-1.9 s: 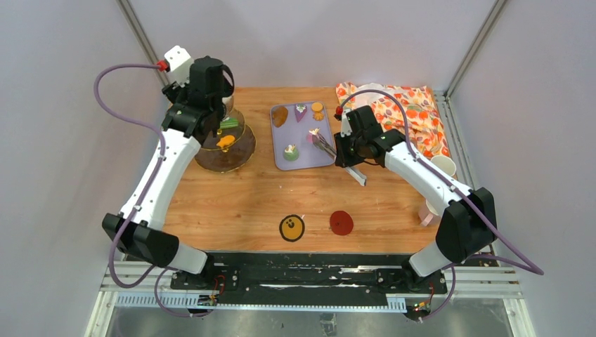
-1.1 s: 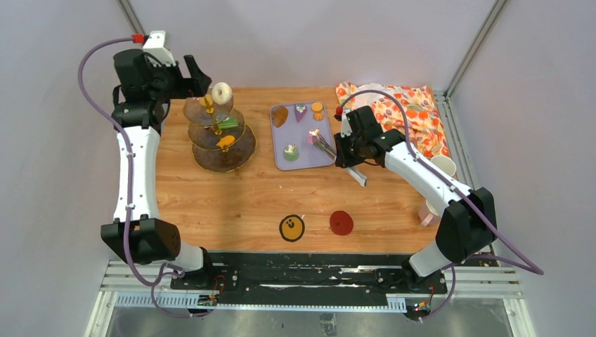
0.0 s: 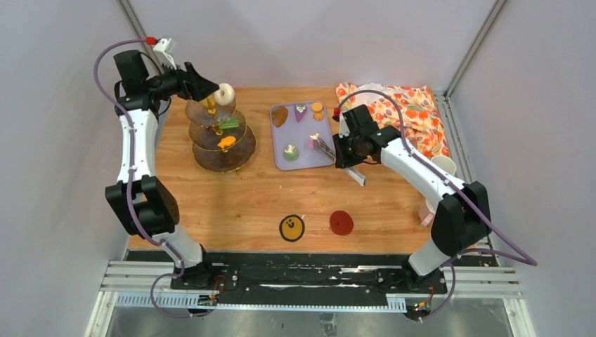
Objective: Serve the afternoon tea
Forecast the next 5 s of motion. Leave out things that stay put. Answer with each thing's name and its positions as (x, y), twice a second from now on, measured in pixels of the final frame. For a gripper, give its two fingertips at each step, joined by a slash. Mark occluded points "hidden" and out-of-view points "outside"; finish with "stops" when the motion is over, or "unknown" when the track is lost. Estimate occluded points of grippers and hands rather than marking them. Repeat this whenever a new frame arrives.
metal tongs: (338, 160) (338, 160) (338, 160) (337, 159) (329, 153) (295, 146) (261, 139) (256, 137) stops
pink cupcake: (314, 142) (313, 142) (312, 141) (311, 139) (301, 130) (260, 123) (219, 116) (214, 115) (213, 117) (212, 117) (210, 121)
robot's left gripper: (203, 81)/(218, 86) (204, 95)/(219, 99) (199, 99)/(216, 102) (189, 109)/(210, 110) (156, 118)/(181, 107) (157, 115)/(174, 98) (175, 111)/(188, 96) (184, 119)/(195, 104) (185, 122)/(196, 108) (190, 127)/(201, 114) (193, 128)/(203, 115)
robot's right gripper: (338, 165)/(342, 164) (338, 165)/(342, 164) (338, 165)/(342, 164) (336, 165)/(340, 163) (327, 156)/(331, 154) (280, 137)/(284, 134) (261, 143)/(264, 140) (258, 142)/(261, 140) (257, 144)/(260, 141) (254, 143)/(258, 140) (252, 145)/(260, 138)

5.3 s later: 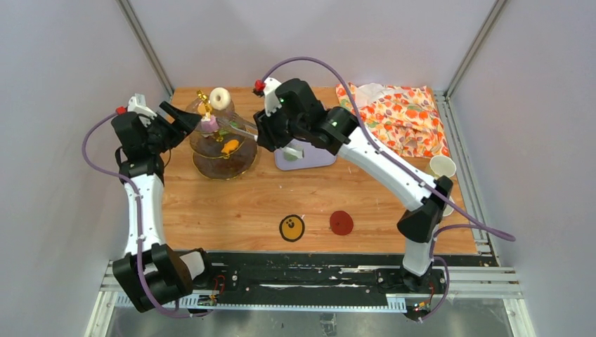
metal tongs: (258, 137) (291, 135) (323, 158) (317, 165) (312, 165) (309, 162) (303, 155) (276, 150) (263, 150) (257, 150) (269, 153)
green cupcake: (291, 153) (291, 153) (291, 153) (291, 153) (289, 152) (287, 148) (280, 141) (251, 139) (242, 139) hidden hidden
robot's left gripper: (187, 129)/(200, 116) (177, 134)/(195, 121) (171, 125)/(194, 115) stops
robot's right gripper: (258, 142)/(266, 136) (299, 138)/(308, 133) (321, 161)/(328, 158) (315, 174)/(323, 170) (309, 170)/(318, 165) (309, 166)/(314, 164) (304, 159)/(309, 156) (276, 154)/(280, 152) (263, 155)/(267, 153) (253, 156)/(261, 152) (266, 158)/(271, 155)

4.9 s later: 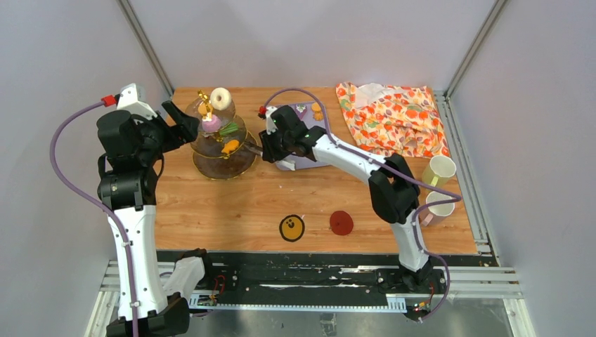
metal tongs: (265, 154) (291, 150) (317, 147) (316, 143) (312, 139) (316, 141) (319, 148) (302, 161) (269, 168) (254, 171) (242, 169)
purple cake slice: (300, 113) hidden (300, 113) (300, 113) (300, 112) (303, 119) (300, 128) (272, 139) (235, 154) (221, 160) (212, 160)
robot's right gripper: (263, 158)/(269, 155) (301, 148)/(306, 146) (321, 145)/(327, 144) (312, 146)/(320, 144) (308, 142)/(316, 141) (313, 146)/(319, 145) (322, 153)/(328, 152) (300, 165)/(305, 162) (268, 175)/(273, 171) (255, 176)/(260, 172) (243, 174)/(248, 171)

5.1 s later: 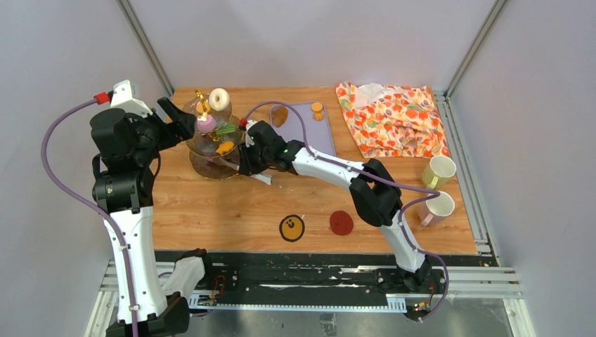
metal tongs: (238, 168) (237, 171) (267, 164) (301, 154) (326, 150) (327, 143) (328, 139) (328, 140) (329, 144) (332, 153) (317, 158)
flower-shaped orange cookie: (318, 116) (318, 116) (318, 116) hidden hidden hidden (318, 115) (316, 120) (316, 129) (317, 139) (298, 147)
robot's right gripper: (240, 172)/(245, 170) (235, 175)/(243, 172) (261, 175)/(264, 173) (308, 148)/(312, 147) (324, 152)/(330, 150) (326, 146)/(335, 144) (326, 142)/(335, 140) (325, 139)/(333, 137) (325, 145)/(333, 143) (330, 155)/(338, 154) (315, 162)/(323, 159)

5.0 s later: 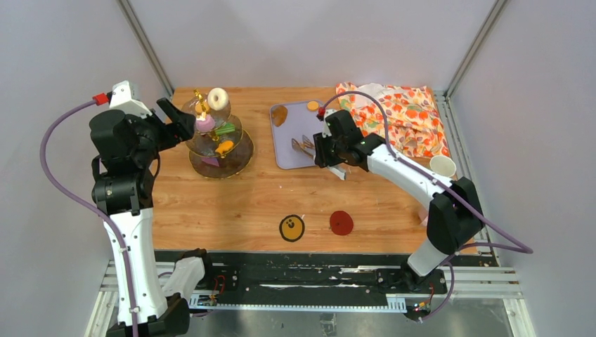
metal tongs: (319, 158) (286, 161) (273, 162) (263, 164) (262, 163) (262, 163) (271, 165) (288, 169) (355, 178) (368, 185) (359, 171)
flower-shaped orange cookie: (301, 146) (264, 151) (251, 155) (241, 159) stops
robot's left gripper: (167, 125)/(193, 115) (166, 124)/(193, 114) (166, 124)/(192, 115) (166, 125)/(193, 117) (166, 124)/(193, 116) (166, 124)/(193, 115) (166, 124)/(193, 115) (166, 124)/(193, 115) (192, 124)/(219, 119) (241, 130)/(271, 137) (239, 136)/(269, 143)
robot's right gripper: (316, 162)/(324, 159) (281, 164)/(289, 160) (272, 168)/(279, 164) (260, 168)/(267, 163) (259, 170)/(266, 165) (259, 169)/(266, 164) (257, 164)/(265, 159) (288, 171)/(291, 169) (359, 187)/(363, 186) (367, 186)/(370, 186) (355, 172)/(362, 171)

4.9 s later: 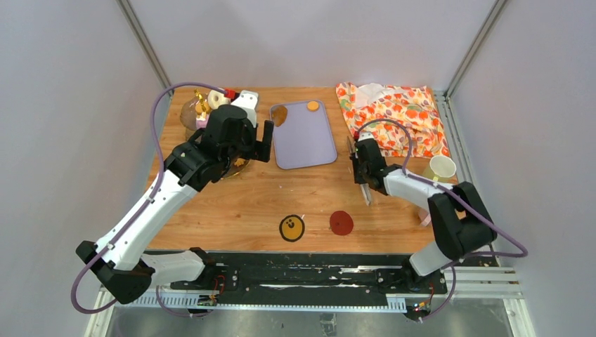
pale green mug: (440, 170) (440, 170) (440, 170) hidden (440, 170) (440, 170) hidden (412, 152) (325, 182) (292, 219) (289, 223)
robot's left gripper: (240, 137)/(270, 144) (241, 136)/(271, 144) (264, 136)/(293, 147) (280, 143)/(307, 156) (284, 145)/(310, 160) (284, 145)/(309, 161) (283, 145)/(308, 161) (275, 133)/(303, 148) (229, 117)/(262, 120) (228, 126)/(260, 127) (229, 126)/(261, 127)
robot's right gripper: (357, 174)/(361, 174) (353, 167)/(370, 164) (391, 147)/(413, 151) (416, 180)/(439, 189) (426, 176)/(448, 185) (423, 179)/(441, 187) (429, 181)/(432, 183) (409, 168)/(412, 169) (333, 196)/(336, 194) (307, 226)/(309, 224) (304, 229)/(306, 226)

